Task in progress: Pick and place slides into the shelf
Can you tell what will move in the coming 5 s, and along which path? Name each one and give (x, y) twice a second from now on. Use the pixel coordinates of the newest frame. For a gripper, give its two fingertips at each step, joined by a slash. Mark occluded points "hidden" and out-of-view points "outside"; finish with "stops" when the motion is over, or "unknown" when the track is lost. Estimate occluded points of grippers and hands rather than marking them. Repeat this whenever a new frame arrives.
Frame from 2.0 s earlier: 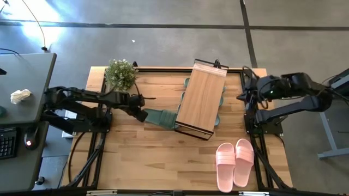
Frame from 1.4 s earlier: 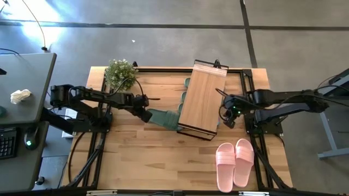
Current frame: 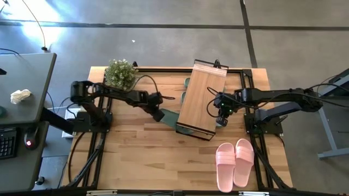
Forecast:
green slide sandal: (178, 121) (185, 125) (190, 128) (194, 129) (196, 129) stops
robot's left gripper: (157, 112)/(157, 112) (167, 113)/(167, 113) (171, 119)/(171, 119) (175, 119)/(175, 119) (175, 122)/(175, 122) stops
robot's right gripper: (218, 114)/(218, 114) (218, 114)/(218, 114) (218, 114)/(218, 114) (218, 114)/(218, 114) (223, 113)/(223, 113) (232, 120)/(232, 120) (227, 120)/(227, 120) (226, 122)/(226, 122) (224, 120)/(224, 120) (228, 121)/(228, 121) (225, 121)/(225, 121)

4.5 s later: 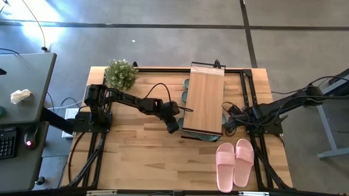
robot's right gripper: (228, 121)/(228, 121) (225, 121)/(225, 121) (223, 121)/(223, 121) (225, 120)/(225, 120) (228, 133)/(228, 133) (224, 138)/(224, 138) (221, 137)/(221, 137) (222, 133)/(222, 133) (223, 136)/(223, 136) (221, 140)/(221, 140) (219, 137)/(219, 137)

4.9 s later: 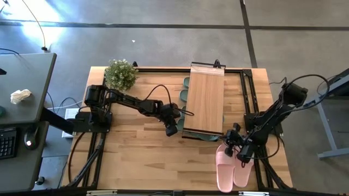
robot's left gripper: (177, 125)/(177, 125) (177, 126)/(177, 126) (177, 126)/(177, 126) (178, 127)/(178, 127) (179, 127)/(179, 127) (179, 126)/(179, 126) (179, 126)/(179, 126) (178, 125)/(178, 125) (171, 105)/(171, 105) (172, 91)/(172, 91) (176, 94)/(176, 94)
robot's right gripper: (219, 138)/(219, 138) (222, 133)/(222, 133) (225, 133)/(225, 133) (235, 126)/(235, 126) (233, 122)/(233, 122) (227, 120)/(227, 120) (224, 119)/(224, 119) stops

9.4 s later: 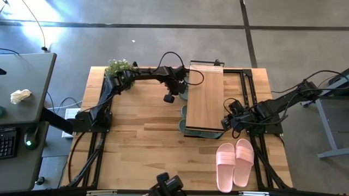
robot's left gripper: (178, 95)/(178, 95) (179, 95)/(179, 95) (179, 95)/(179, 95) (178, 96)/(178, 96) (178, 96)/(178, 96) (178, 96)/(178, 96) (178, 95)/(178, 95) (175, 95)/(175, 95) (171, 95)/(171, 95) (170, 92)/(170, 92) (169, 93)/(169, 93)
robot's right gripper: (224, 118)/(224, 118) (224, 117)/(224, 117) (234, 120)/(234, 120) (227, 123)/(227, 123) (226, 119)/(226, 119) (223, 116)/(223, 116) (223, 114)/(223, 114) (226, 112)/(226, 112) (229, 106)/(229, 106) (230, 105)/(230, 105) (231, 112)/(231, 112)

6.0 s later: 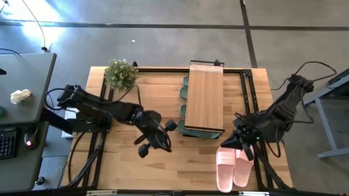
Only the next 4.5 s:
pink slide sandal: (225, 167) (225, 167) (225, 167) (225, 167) (225, 167) (225, 167) (225, 167) (224, 167) (211, 180) (198, 164)
robot's right gripper: (222, 146)/(222, 146) (228, 146)/(228, 146) (224, 166)/(224, 166) (229, 173)/(229, 173) (232, 179)/(233, 174) (228, 169)/(230, 163) (228, 164)/(230, 159) (226, 159)/(226, 159) (216, 169)/(216, 169) (196, 152)/(196, 152)

